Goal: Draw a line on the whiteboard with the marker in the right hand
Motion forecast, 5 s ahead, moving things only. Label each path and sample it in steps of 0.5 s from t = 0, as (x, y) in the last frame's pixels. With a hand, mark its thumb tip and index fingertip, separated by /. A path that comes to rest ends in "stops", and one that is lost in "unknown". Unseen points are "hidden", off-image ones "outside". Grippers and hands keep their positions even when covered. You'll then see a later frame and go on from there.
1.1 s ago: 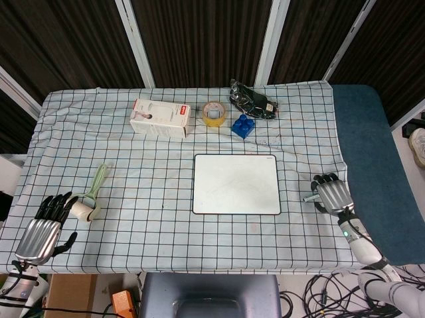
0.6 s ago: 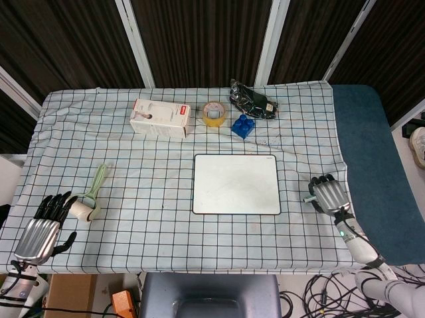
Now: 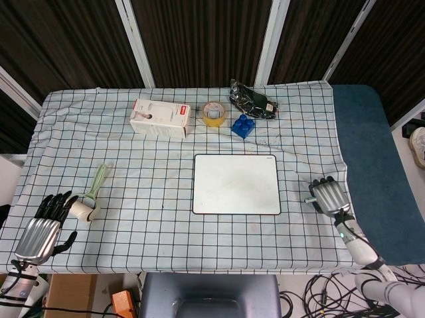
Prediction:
light teal marker: (321, 198) (321, 198) (316, 194) (284, 179) (237, 162) (233, 170) (238, 172) (251, 184) (258, 181) (278, 181) (321, 188)
right robot hand: (313, 201)/(311, 191) (313, 201)/(311, 192) (307, 196)/(308, 188) (277, 180)/(279, 174) (234, 160)/(238, 156) (230, 168)/(232, 164) (234, 170)/(237, 166) (247, 182)/(250, 178) (254, 179)/(257, 176) (273, 180)/(275, 176) (313, 191)/(313, 183)

